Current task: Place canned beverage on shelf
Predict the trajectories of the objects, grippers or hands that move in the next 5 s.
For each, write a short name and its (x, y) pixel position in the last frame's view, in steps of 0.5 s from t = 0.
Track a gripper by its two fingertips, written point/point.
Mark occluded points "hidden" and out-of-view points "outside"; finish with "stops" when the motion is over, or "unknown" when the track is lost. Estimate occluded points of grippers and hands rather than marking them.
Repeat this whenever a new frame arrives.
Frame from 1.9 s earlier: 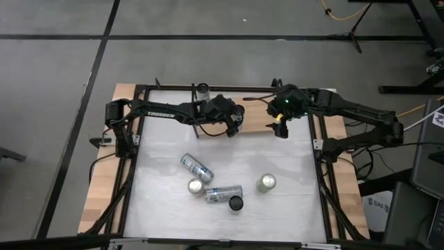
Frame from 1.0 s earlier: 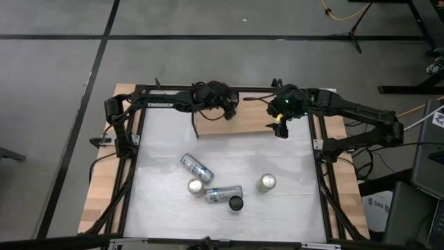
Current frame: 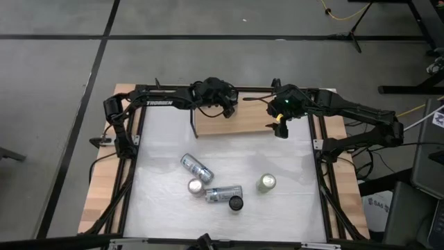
silver can with black lid: (231, 100) (228, 103) (225, 109) (217, 112) (210, 113) (209, 115) stops
robot's left gripper: (231, 93)/(236, 101) (227, 96)/(232, 103) (222, 103)/(227, 112) (213, 102)/(218, 110) (207, 107)/(213, 115) (206, 106)/(213, 116) (206, 106)/(214, 116) (210, 100)/(218, 110) (208, 80)/(216, 91) (192, 71)/(203, 79) (193, 77)/(204, 83)

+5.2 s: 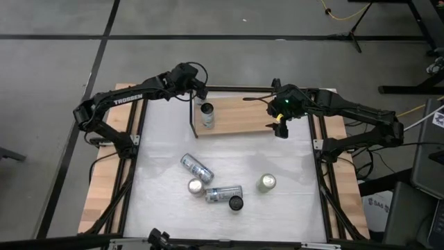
robot's left gripper: (194, 78)/(205, 84) (195, 78)/(205, 84) (195, 79)/(206, 85) (195, 83)/(205, 89) (199, 85)/(207, 93) (201, 86)/(207, 94) stops

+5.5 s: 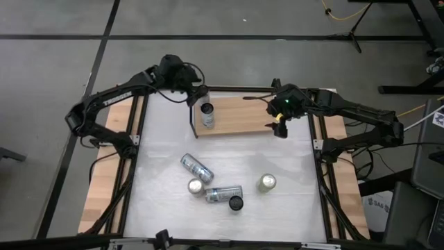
robot's left gripper: (202, 82)/(207, 94) (196, 86)/(200, 101) (200, 114)/(200, 131) (202, 127)/(202, 145) (201, 132)/(201, 150) stops
robot's right gripper: (265, 125)/(266, 110) (256, 127)/(258, 113) (247, 152)/(249, 137) (239, 178)/(241, 161) (237, 202)/(237, 184) (235, 209)/(235, 191) (234, 212)/(234, 194) (234, 212)/(233, 195) stops

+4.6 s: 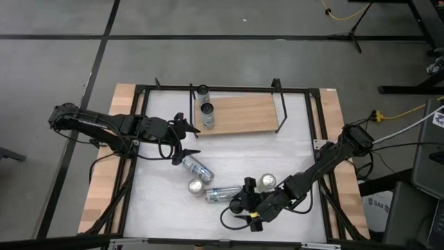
silver can with black lid: (236, 207) (236, 207) (236, 208) (234, 209) (232, 201) (234, 171) (236, 141) (238, 111) (235, 100) (231, 98) (227, 99)
robot's left gripper: (201, 133)/(201, 151) (201, 133)/(201, 151) (201, 132)/(201, 151) (201, 132)/(201, 151) (201, 133)/(201, 151) (201, 133)/(201, 151) (201, 132)/(201, 151) (200, 126)/(202, 144) (200, 126)/(202, 144) (198, 119)/(202, 137) (198, 118)/(203, 136)
robot's right gripper: (234, 216)/(233, 199) (234, 214)/(233, 198) (234, 213)/(233, 199) (231, 215)/(230, 201) (231, 204)/(229, 189) (236, 178)/(234, 163) (242, 144)/(239, 130) (238, 113)/(234, 102) (236, 98)/(233, 88) (233, 98)/(231, 88) (229, 98)/(227, 88)

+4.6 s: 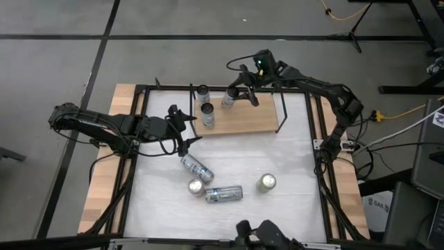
robot's right gripper: (232, 97)/(229, 87) (229, 98)/(226, 89) (228, 97)/(226, 86) (228, 97)/(226, 85) (228, 96)/(226, 84) (225, 87)/(225, 75) (221, 81)/(224, 71) (218, 85)/(224, 73) (219, 84)/(227, 74) (218, 87)/(227, 78) (221, 88)/(230, 80)

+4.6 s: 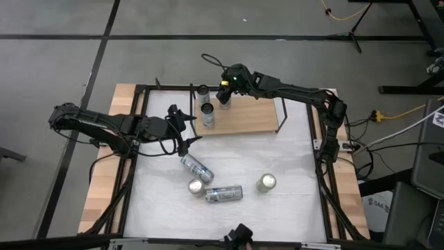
robot's left gripper: (197, 119)/(202, 136) (197, 119)/(202, 136) (197, 119)/(202, 136) (197, 119)/(202, 136) (197, 119)/(202, 136) (197, 119)/(202, 136) (197, 119)/(202, 136) (197, 119)/(202, 136) (197, 119)/(202, 136) (200, 125)/(202, 143) (195, 145)/(194, 162)
robot's right gripper: (219, 86)/(227, 77) (221, 90)/(229, 81) (219, 93)/(225, 85) (217, 98)/(222, 88) (219, 95)/(223, 85) (218, 95)/(222, 85) (218, 95)/(222, 85) (219, 95)/(222, 85) (216, 95)/(221, 81) (221, 91)/(226, 76) (229, 100)/(233, 82)

